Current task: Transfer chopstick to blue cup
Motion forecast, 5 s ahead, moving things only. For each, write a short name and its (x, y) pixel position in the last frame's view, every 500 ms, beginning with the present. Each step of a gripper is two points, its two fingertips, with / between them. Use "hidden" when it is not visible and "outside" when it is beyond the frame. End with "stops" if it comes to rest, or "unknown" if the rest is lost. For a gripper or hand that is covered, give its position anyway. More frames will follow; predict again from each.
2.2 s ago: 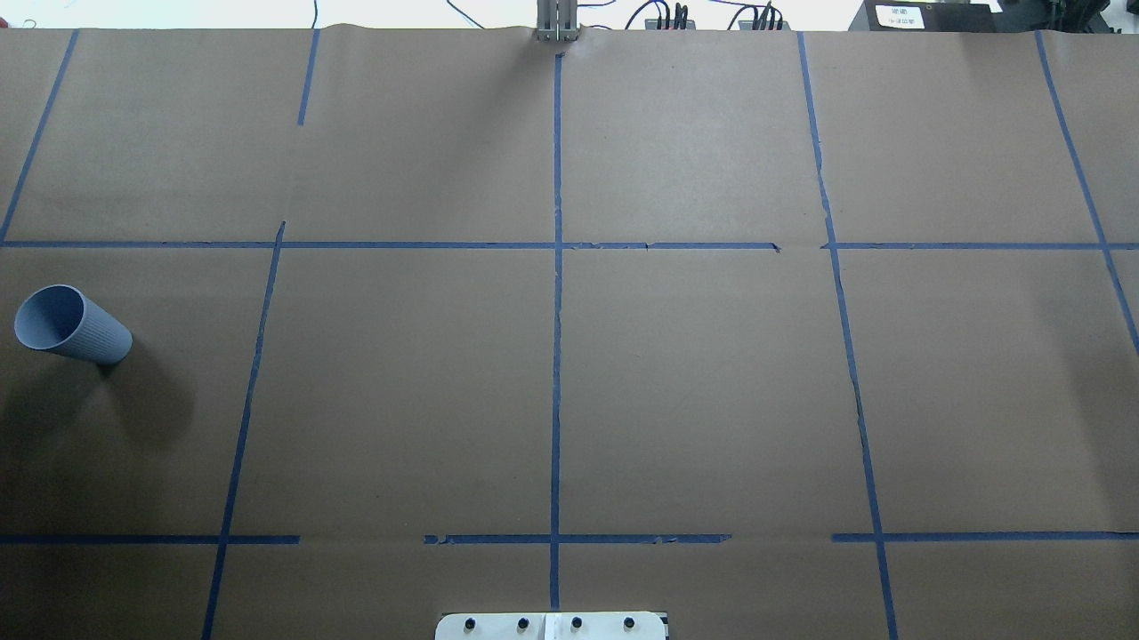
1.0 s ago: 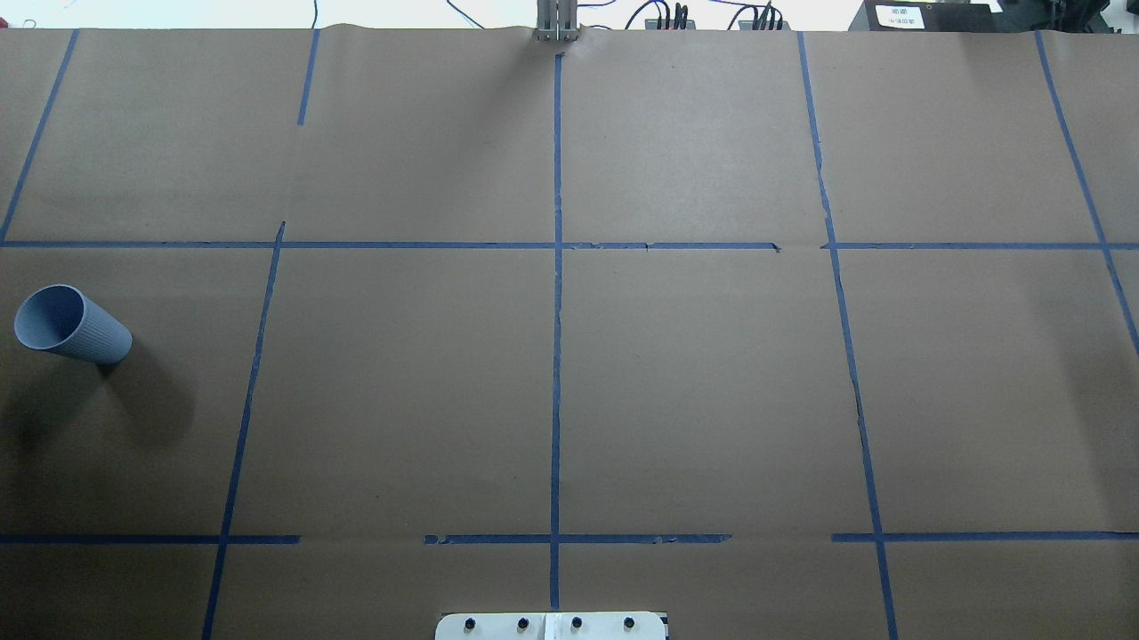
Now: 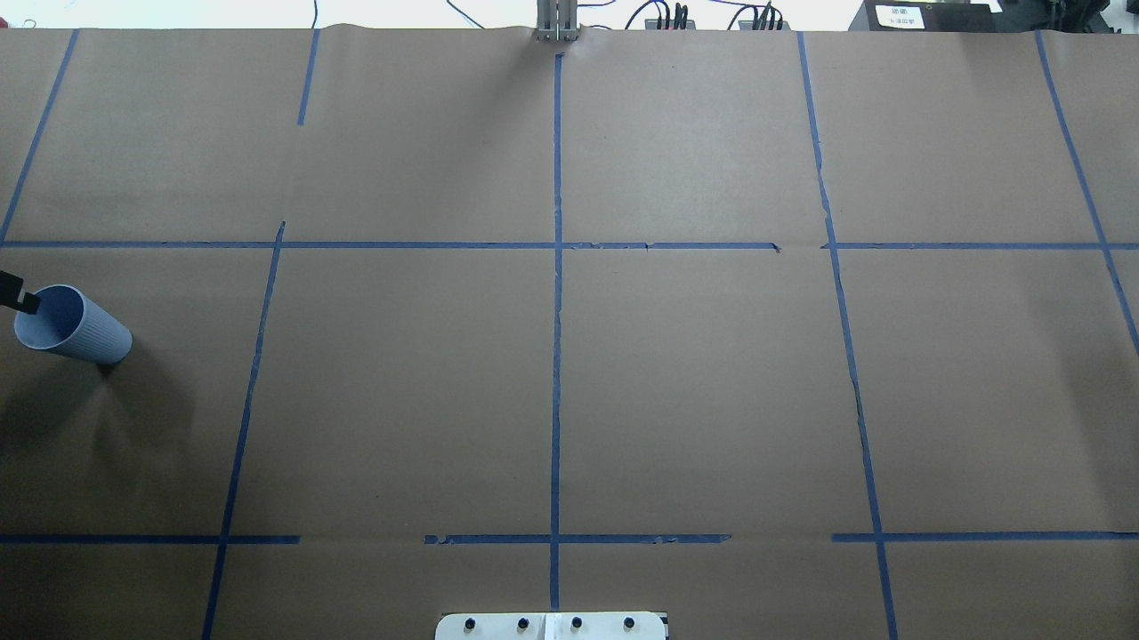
blue cup: (73, 325) (73, 326) (74, 327) (89, 302) (176, 275) (358, 267) (451, 291) (544, 315) stops
robot's left gripper: outside/(24, 305) outside/(48, 337) (16, 350)/(65, 349) (48, 333)/(52, 333) (106, 269)/(110, 268) (358, 288)/(362, 287) (490, 310)/(494, 309) (514, 325)/(517, 324) (504, 325)/(532, 318) (418, 240)/(489, 216) (236, 162)/(315, 145)

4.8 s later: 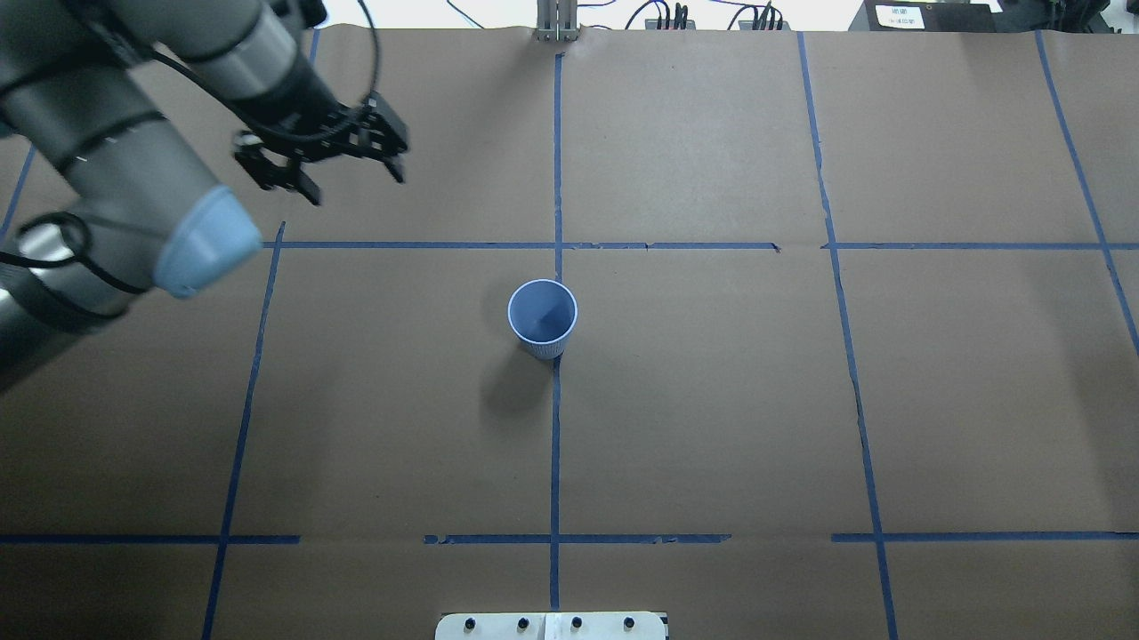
robot's left gripper: (324, 198)/(400, 177) (179, 148)/(259, 133) stops

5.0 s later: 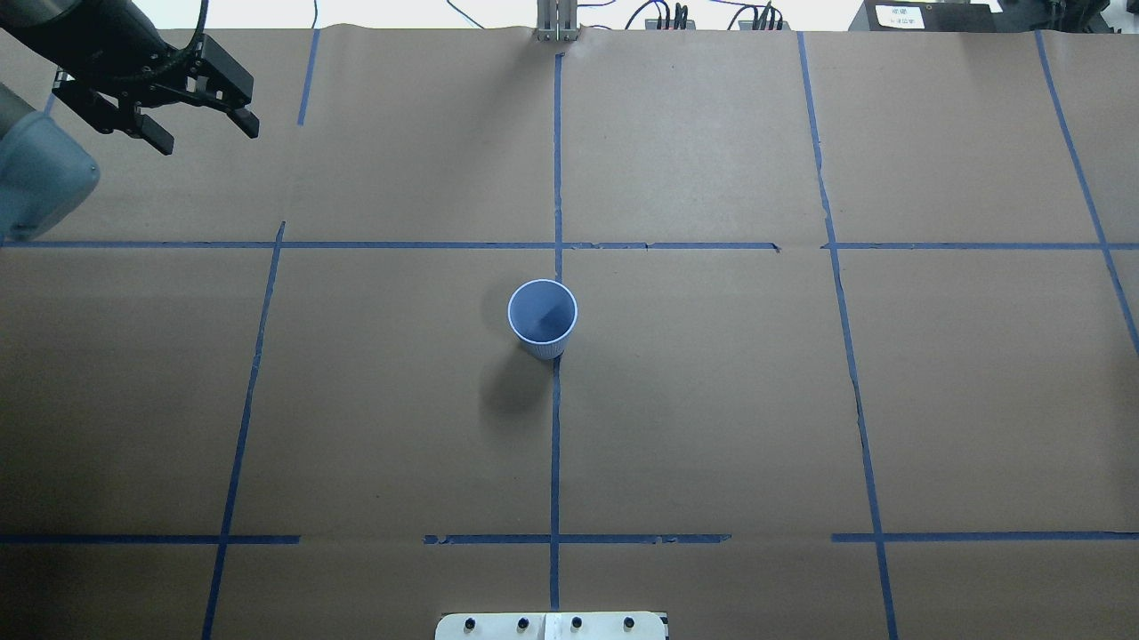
pink chopstick: hidden hidden hidden hidden (889, 134) (732, 166) (618, 195) (562, 223) (553, 249) (543, 272) (537, 277)
robot's left gripper: (172, 146)/(252, 131) (171, 147)/(251, 132) (163, 149)/(243, 134) (88, 123)/(167, 120) outside/(25, 114) outside outside outside outside outside outside
robot's right gripper: outside outside outside outside (915, 51)/(925, 55) (735, 105)/(745, 109) (613, 149)/(622, 152) (561, 164)/(570, 167) (553, 193)/(562, 195) (529, 190)/(585, 203) (608, 147)/(693, 163)

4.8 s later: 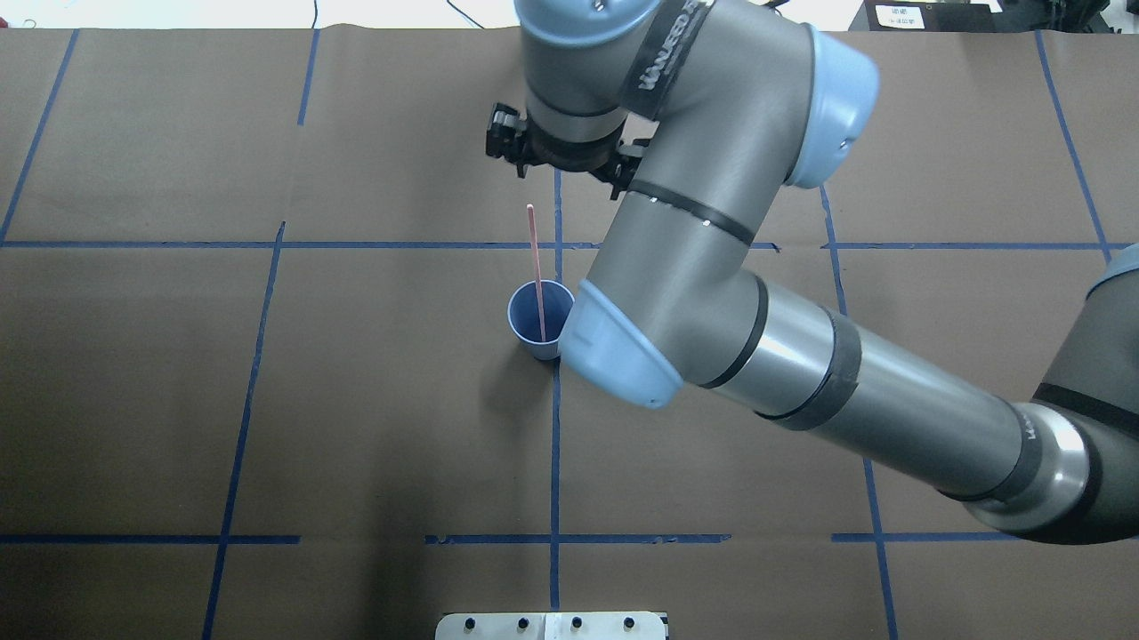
robot's right gripper: (532, 168)/(615, 187) (749, 140)/(836, 150) (998, 173)/(1083, 171) outside outside outside outside outside outside outside outside

